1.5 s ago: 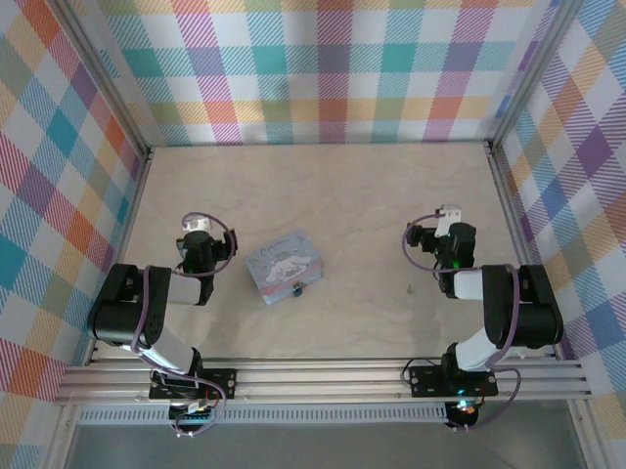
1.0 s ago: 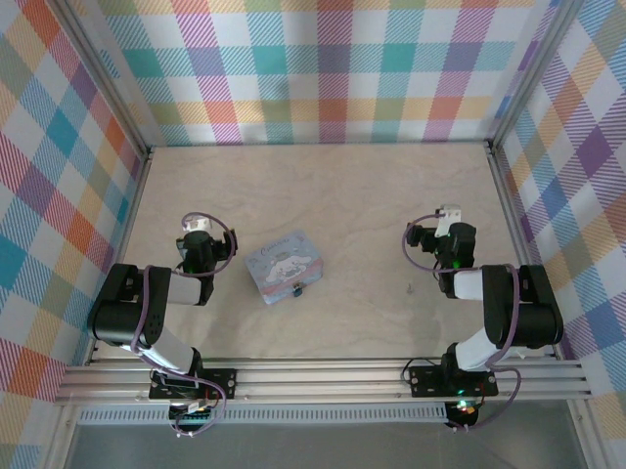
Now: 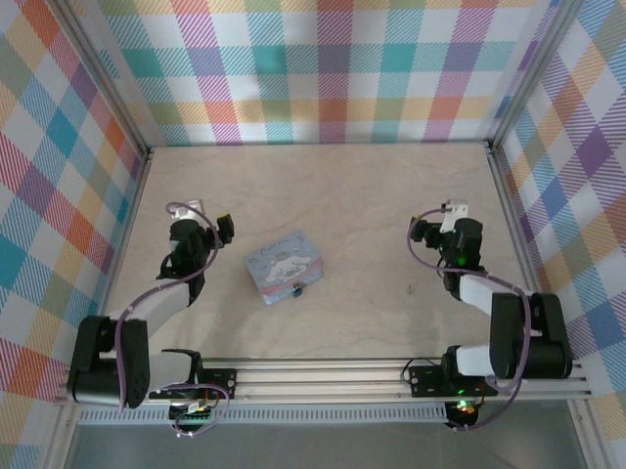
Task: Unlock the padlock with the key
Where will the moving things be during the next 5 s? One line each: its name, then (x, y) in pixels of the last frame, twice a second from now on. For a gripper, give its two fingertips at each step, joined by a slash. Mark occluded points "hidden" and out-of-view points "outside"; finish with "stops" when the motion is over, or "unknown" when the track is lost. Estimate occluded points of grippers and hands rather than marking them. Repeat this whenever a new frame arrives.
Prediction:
robot's left gripper: (191, 222)/(223, 216) (208, 228)/(237, 217) (260, 238)/(285, 229) (279, 246)/(305, 241) (284, 246)/(310, 241) (284, 246)/(310, 241) (284, 246)/(310, 241) (284, 247)/(310, 241) (284, 246)/(310, 241) (285, 247)/(310, 239) (296, 240)/(315, 228)
robot's right gripper: (419, 217)/(452, 218) (422, 207)/(452, 216) (393, 222)/(419, 234) (377, 258)/(406, 267) (389, 287)/(419, 294) (399, 286)/(420, 293) (403, 289)/(417, 294) (410, 292)/(416, 294) (408, 288)/(409, 288) (397, 278)/(397, 278) (365, 249)/(366, 249)

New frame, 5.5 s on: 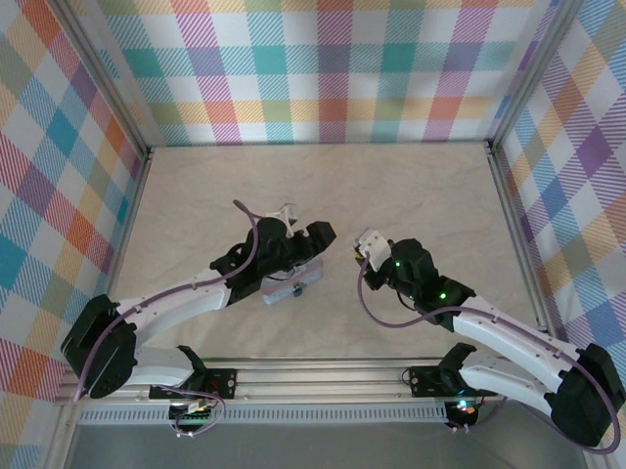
robot's left gripper: (320, 243)/(335, 232) (341, 248)/(351, 240) (354, 250)/(361, 245) (355, 249)/(358, 247) (354, 249)/(354, 249) (339, 244)/(339, 244) (330, 251)/(331, 251) (328, 243)/(329, 243) (332, 251)/(332, 252) (335, 255)/(335, 255) (336, 256)/(336, 256)
robot's right gripper: (358, 252)/(358, 251) (356, 253)/(357, 253) (360, 251)/(360, 251) (360, 252)/(360, 251) (358, 255)/(359, 254) (352, 264)/(364, 250) (367, 254)/(386, 238) (368, 257)/(385, 241) (364, 263)/(372, 243) (360, 262)/(362, 245) (345, 270)/(343, 256)

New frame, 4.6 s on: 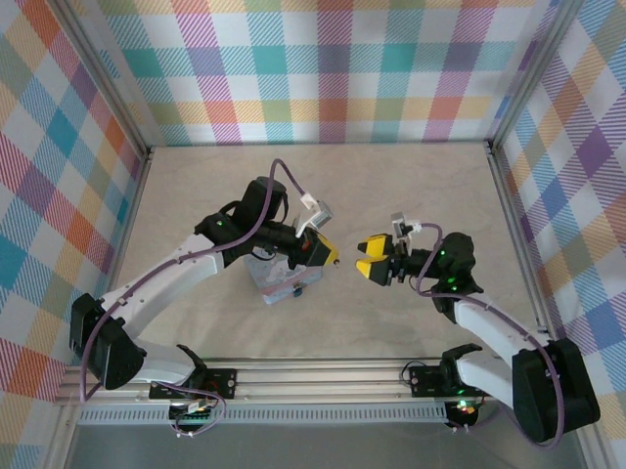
light blue cartoon tin box: (284, 268) (284, 268) (284, 268) (284, 268) (284, 268) (284, 268) (286, 267) (291, 265) (295, 262) (304, 259) (320, 253)
small blue padlock: (297, 291) (297, 291) (297, 291) (297, 291) (297, 291) (297, 291) (299, 290) (302, 288) (306, 286) (311, 284) (320, 279)
small silver key: (335, 261) (336, 261) (337, 261) (336, 261) (335, 260) (338, 259) (341, 260) (344, 261) (348, 263) (351, 264) (352, 266)
robot's left gripper: (336, 255)/(336, 255) (336, 256)/(336, 256) (336, 256)/(336, 256) (336, 256)/(336, 256) (336, 255)/(336, 255) (331, 240)/(337, 252) (259, 240)/(292, 241) (232, 275)/(261, 258) (254, 277)/(278, 263) (271, 262)/(288, 256) (289, 246)/(306, 245)
robot's right gripper: (357, 263)/(358, 247) (342, 271)/(341, 259) (337, 269)/(336, 261) (337, 265)/(336, 263) (337, 264)/(337, 264) (339, 264)/(339, 264) (348, 267)/(348, 267) (352, 267)/(352, 267) stops

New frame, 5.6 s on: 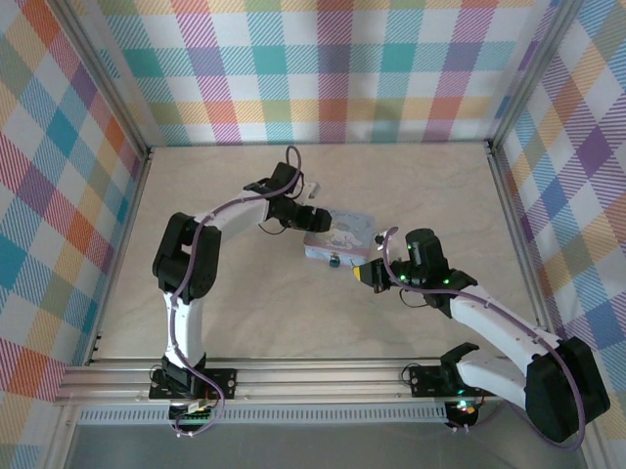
small silver key: (353, 265) (354, 246) (341, 226) (341, 226) (341, 230) stops
robot's left gripper: (306, 224)/(327, 227) (283, 220)/(312, 226) (280, 256)/(309, 262) (291, 256)/(318, 262) (314, 265)/(338, 275) (322, 267)/(343, 277) (329, 264)/(344, 272) (330, 265)/(341, 270) stops
robot's right gripper: (355, 271)/(355, 271) (355, 253)/(355, 253) (342, 229)/(342, 229) (341, 232)/(342, 232) (342, 237)/(342, 237) stops

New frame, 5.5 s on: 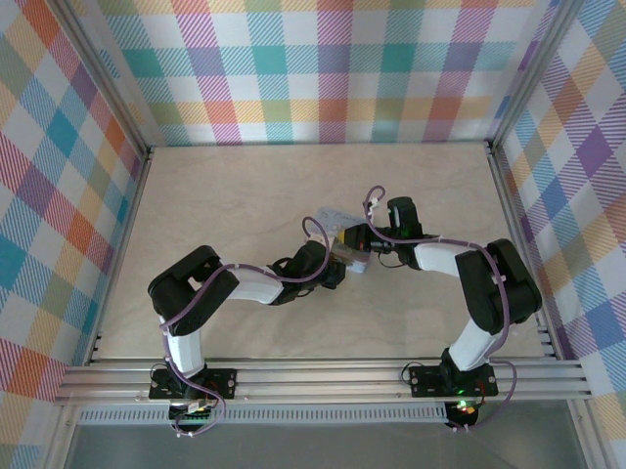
small silver key: (338, 232) (337, 233) (336, 233) (341, 228) (356, 252) (358, 278) (354, 286) (354, 283) (354, 279) (353, 279) (355, 286)
robot's right gripper: (340, 238)/(340, 238) (340, 239)/(340, 239) (339, 240)/(339, 240) (343, 234)/(343, 234) (361, 261)/(361, 261) (361, 287)/(361, 287) (355, 292)/(356, 292) (357, 289)/(357, 289) (356, 283)/(356, 282) (354, 279)/(354, 279) (357, 289)/(357, 288)

